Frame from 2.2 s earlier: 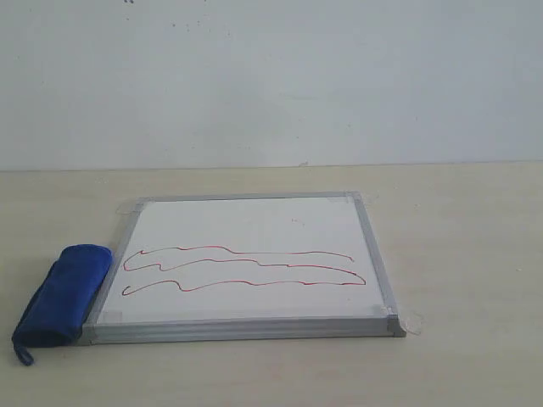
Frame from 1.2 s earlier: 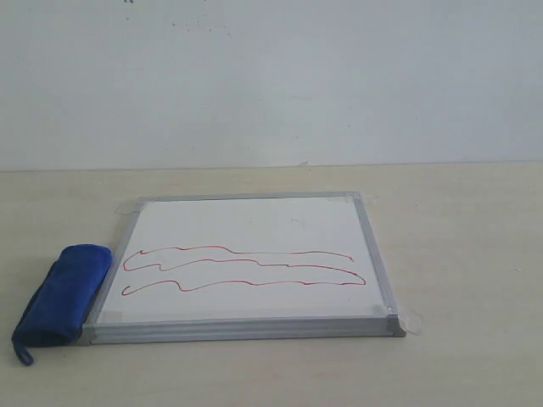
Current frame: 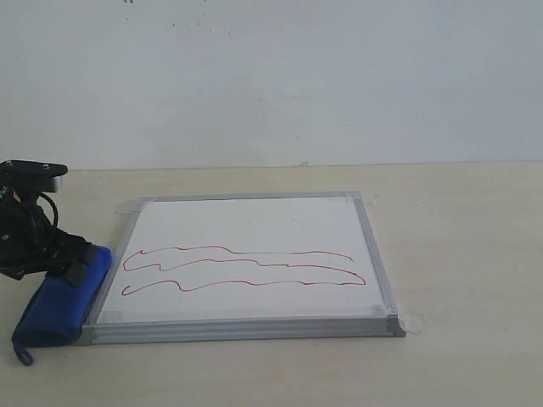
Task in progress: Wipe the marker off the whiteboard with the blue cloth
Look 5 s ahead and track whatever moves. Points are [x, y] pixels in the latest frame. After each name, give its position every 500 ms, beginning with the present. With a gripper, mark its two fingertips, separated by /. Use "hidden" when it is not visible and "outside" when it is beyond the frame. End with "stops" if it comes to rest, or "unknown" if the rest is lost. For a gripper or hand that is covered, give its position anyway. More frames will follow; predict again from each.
blue cloth: [64, 296] [64, 296] [64, 295] [68, 283] [92, 246] [121, 257] [131, 251] [148, 244] [160, 242] [140, 243] [129, 257]
robot's left gripper: [25, 272]/[79, 281] [35, 285]/[87, 293] [40, 294]/[91, 303] [57, 291]/[74, 295] [101, 241]/[118, 244] [121, 259]/[138, 262] [186, 269]/[200, 276] [137, 248]/[152, 253] [185, 252]/[198, 260] [130, 245]/[144, 251] [120, 266]/[135, 273]

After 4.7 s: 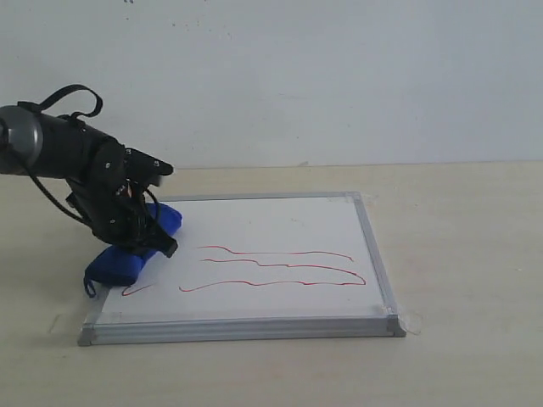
blue cloth: [134, 245] [126, 264] [165, 275] [156, 274] [149, 273] [179, 277] [174, 274] [144, 260] [160, 271] [117, 273] [109, 278]
robot's left gripper: [130, 251]/[144, 258] [123, 270]/[138, 277] [177, 280]/[190, 290] [146, 278]/[161, 286] [132, 271]/[146, 280] [171, 277]/[184, 286] [135, 264]/[149, 272] [144, 259]/[157, 268] [165, 266]/[176, 279] [117, 267]/[126, 282] [97, 269]/[109, 281]

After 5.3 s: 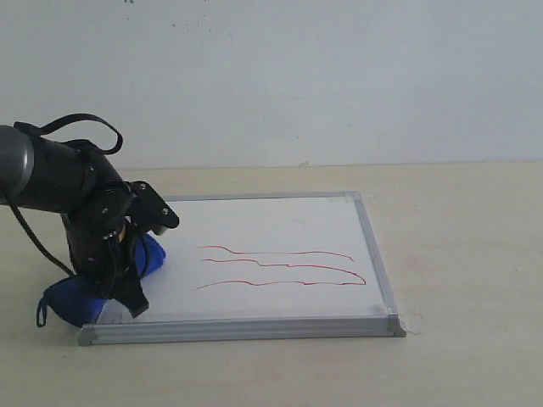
blue cloth: [104, 281] [164, 260] [163, 246] [185, 253] [183, 261] [180, 263] [182, 250] [192, 248] [186, 239] [196, 236] [199, 239]
robot's left gripper: [108, 280]/[118, 294] [168, 251]/[182, 260] [159, 244]/[172, 252] [197, 261]/[207, 272] [192, 262]/[203, 272] [175, 273]/[186, 282] [180, 238]/[192, 247] [208, 262]/[217, 273] [145, 232]/[158, 238] [239, 250]/[249, 260] [147, 234]/[160, 240]

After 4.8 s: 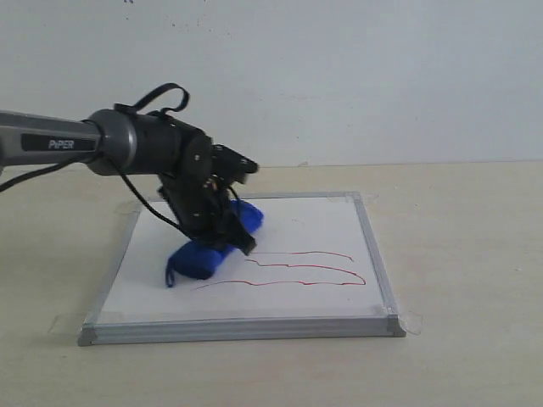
blue cloth: [216, 240] [172, 237] [235, 253] [160, 242] [176, 255] [221, 269] [182, 257] [199, 254] [235, 256] [229, 258] [298, 276]
robot's left gripper: [215, 242]/[227, 250] [172, 241]/[184, 248] [232, 254]/[244, 263] [164, 249]/[176, 257] [178, 266]/[190, 275] [238, 287]/[250, 298] [156, 259]/[170, 264] [278, 286]/[291, 298] [216, 252]/[229, 261] [240, 265]/[253, 275] [300, 284]/[315, 292]

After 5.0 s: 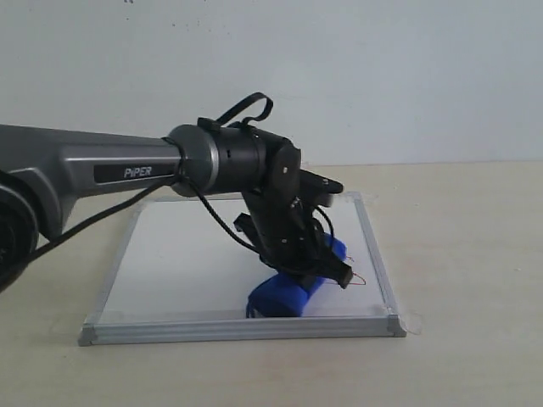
blue cloth: [298, 276] [252, 259] [274, 255] [283, 260] [237, 247] [241, 241] [266, 245] [305, 251] [318, 251] [298, 242] [300, 236]
robot's left gripper: [300, 284]/[315, 292] [251, 262]/[266, 266] [308, 267]/[323, 273] [258, 257]/[273, 263] [283, 256]/[297, 262] [318, 265]/[333, 272] [325, 261]/[339, 268] [269, 246]/[284, 251] [377, 275]/[393, 281] [297, 246]/[312, 249] [346, 254]/[362, 257]

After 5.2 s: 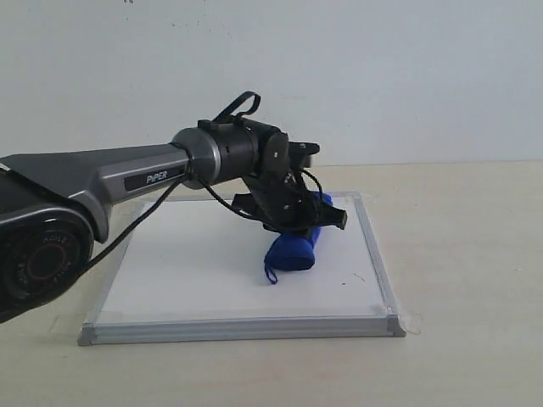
blue cloth: [301, 233] [368, 267] [306, 251] [342, 266] [291, 235] [209, 215] [228, 224] [236, 228] [189, 216] [282, 218] [375, 220]
robot's left gripper: [298, 239]/[313, 242] [370, 272]/[385, 280] [279, 246]/[293, 252] [370, 280]/[385, 290] [280, 232]/[293, 237] [217, 215]/[230, 219] [226, 221]/[238, 226] [172, 219]/[184, 226] [189, 214]/[203, 219] [327, 249]/[345, 248] [385, 221]/[401, 211]

